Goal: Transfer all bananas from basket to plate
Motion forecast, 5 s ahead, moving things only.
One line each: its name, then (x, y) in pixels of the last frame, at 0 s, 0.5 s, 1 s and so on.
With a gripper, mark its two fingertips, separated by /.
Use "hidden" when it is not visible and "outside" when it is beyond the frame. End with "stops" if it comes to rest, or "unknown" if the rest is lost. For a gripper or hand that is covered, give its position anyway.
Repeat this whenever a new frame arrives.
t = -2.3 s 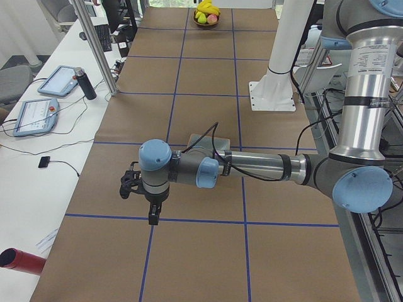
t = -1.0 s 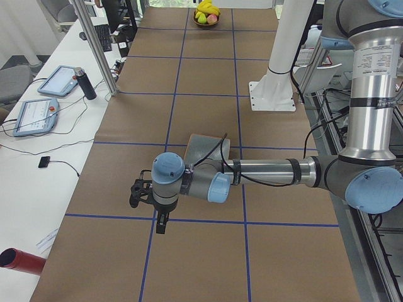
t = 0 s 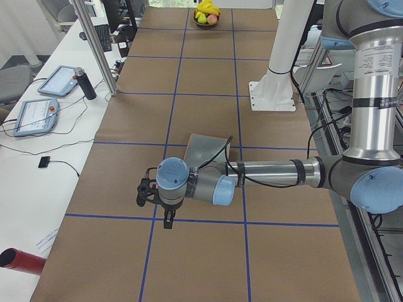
robot's right gripper: (197, 3)/outside (197, 3)/outside (199, 7)/outside (201, 10)/(201, 2) (203, 12)/(202, 4) (205, 13)/(204, 5) (207, 14)/(206, 7) (207, 14)/(206, 7) stops

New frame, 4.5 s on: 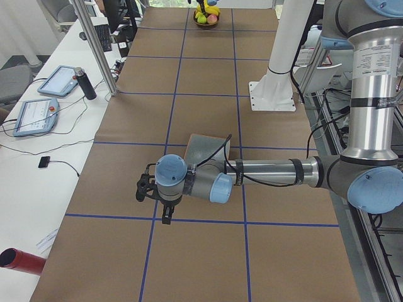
yellow banana: (212, 10) (212, 10) (212, 10) (211, 10) (211, 9) (211, 8) (211, 8) (211, 7) (210, 6) (209, 4) (208, 3)
robot's right gripper: (206, 14)/(205, 10) (206, 14)/(205, 10) (205, 14)/(204, 10) (205, 14)/(204, 11) (206, 14)/(205, 10) (205, 13)/(205, 9) (205, 11)/(205, 7) (206, 8)/(205, 4) (205, 7)/(205, 4) (204, 5)/(204, 1) (203, 3)/outside

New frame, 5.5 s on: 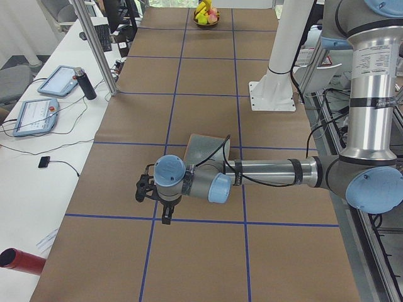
yellow banana: (207, 1) (202, 1) (197, 2) (191, 4) (191, 15) (191, 27) (193, 39) (196, 48) hidden hidden hidden
robot's left gripper: (168, 218)/(173, 195) (168, 218)/(173, 195) (166, 211)/(170, 188) (161, 193)/(164, 171) (159, 158)/(161, 137) (163, 126)/(163, 108) (168, 106)/(165, 89) (177, 86)/(174, 70) (186, 81)/(182, 65) (186, 78)/(178, 64) (181, 74)/(170, 61)
robot's right gripper: (201, 0)/outside outside outside outside (183, 5)/(185, 6) (184, 18)/(186, 19) (185, 33)/(188, 33) (188, 43)/(192, 43) (189, 46)/(194, 47) (180, 40)/(184, 43) (176, 41)/(180, 44)

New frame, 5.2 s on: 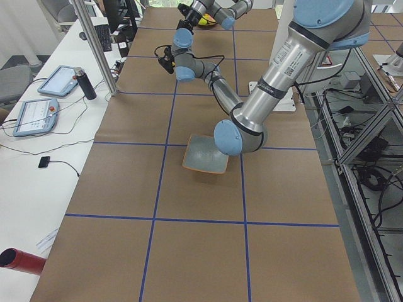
yellow banana: hidden hidden (174, 49) (175, 51) (176, 52) (178, 52) (179, 52) (179, 52) (179, 53) (176, 57) (170, 63)
robot's left gripper: (181, 71)/(170, 59) (185, 68)/(173, 58) (188, 64)/(174, 56) (187, 62)/(173, 54) (187, 63)/(173, 56) (190, 64)/(176, 57) (190, 64)/(178, 57) (187, 63)/(180, 59) (187, 63)/(181, 60) (185, 68)/(179, 64) (177, 73)/(171, 70)
robot's right gripper: (176, 41)/(179, 45) (176, 42)/(179, 45) (175, 42)/(178, 45) (176, 43)/(178, 45) (179, 46)/(180, 48) (179, 45)/(180, 48) (179, 45)/(180, 47) (180, 45)/(180, 47) (180, 41)/(181, 46) (181, 38)/(182, 44) (178, 27)/(180, 32)

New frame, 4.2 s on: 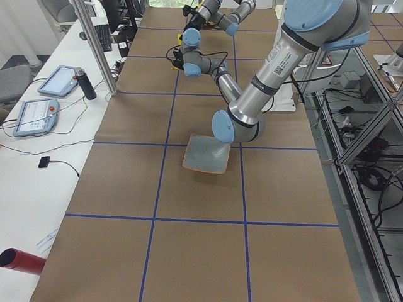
yellow banana: (179, 53) (174, 59) (172, 70) (180, 92) (188, 114) (195, 134) (200, 145) (204, 150) (207, 156) stops
robot's left gripper: (187, 64)/(180, 61) (181, 70)/(175, 67) (178, 79)/(172, 74) (182, 92)/(179, 85) (186, 122)/(187, 114) (190, 140)/(193, 133) (193, 150)/(196, 144) (196, 154)/(200, 145) (196, 155)/(203, 141) (196, 150)/(203, 135) (195, 150)/(201, 134)
robot's right gripper: (180, 40)/(182, 46) (181, 35)/(183, 40) (176, 21)/(177, 24) (171, 20)/(172, 20) (171, 19)/(172, 15) (177, 19)/(177, 14) (179, 20)/(179, 15) (179, 20)/(179, 15) (179, 20)/(179, 15) (182, 18)/(182, 13) (187, 11)/(185, 5)

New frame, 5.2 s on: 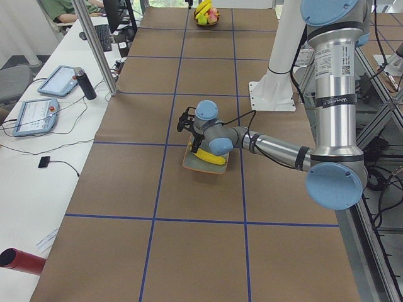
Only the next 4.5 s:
robot's right gripper: (191, 9)/(188, 3) (197, 7)/(193, 0) (199, 7)/(195, 3) (201, 9)/(197, 5) (202, 9)/(198, 5) (203, 10)/(200, 7) (204, 10)/(201, 7) (204, 9)/(202, 7) (201, 6)/(199, 4) outside

